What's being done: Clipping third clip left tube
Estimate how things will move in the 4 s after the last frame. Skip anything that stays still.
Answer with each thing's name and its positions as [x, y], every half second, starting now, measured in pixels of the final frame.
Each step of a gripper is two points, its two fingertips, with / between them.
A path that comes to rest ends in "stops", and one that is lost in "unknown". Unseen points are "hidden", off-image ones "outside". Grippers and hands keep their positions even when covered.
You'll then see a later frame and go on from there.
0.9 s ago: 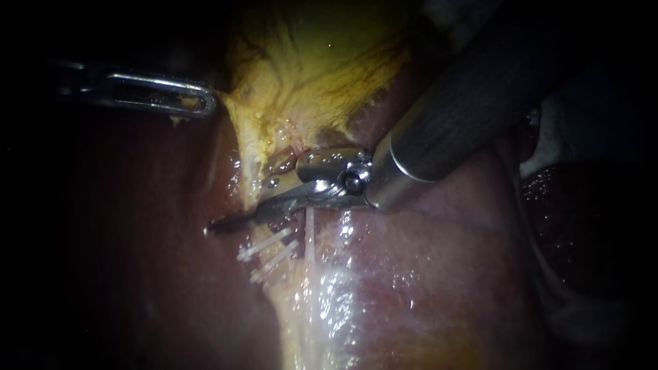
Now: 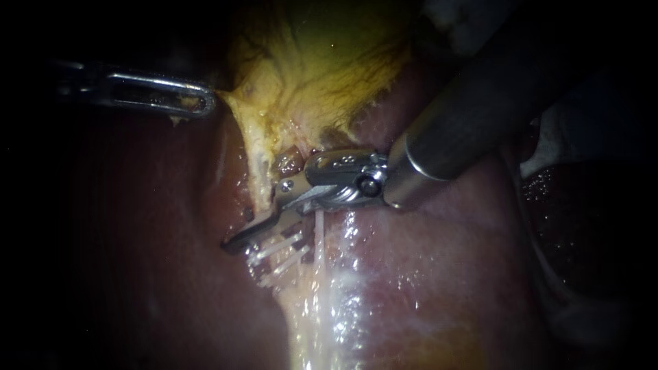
white surgical clip: [257, 223] [271, 224] [286, 225] [295, 226] [290, 228] [278, 225] [266, 211] [261, 204] [247, 204]
pale yellow duct: [266, 216] [280, 217] [291, 218] [291, 219] [285, 219] [280, 217] [276, 214] [273, 209] [261, 212]
right gripper: [223, 247]/[246, 215] [240, 247]/[258, 216] [261, 251]/[267, 216] [275, 258]/[270, 216] [273, 262]/[264, 219] [260, 254]/[245, 217] [244, 235]/[234, 201] [237, 227]/[227, 198] [213, 218]/[213, 205]

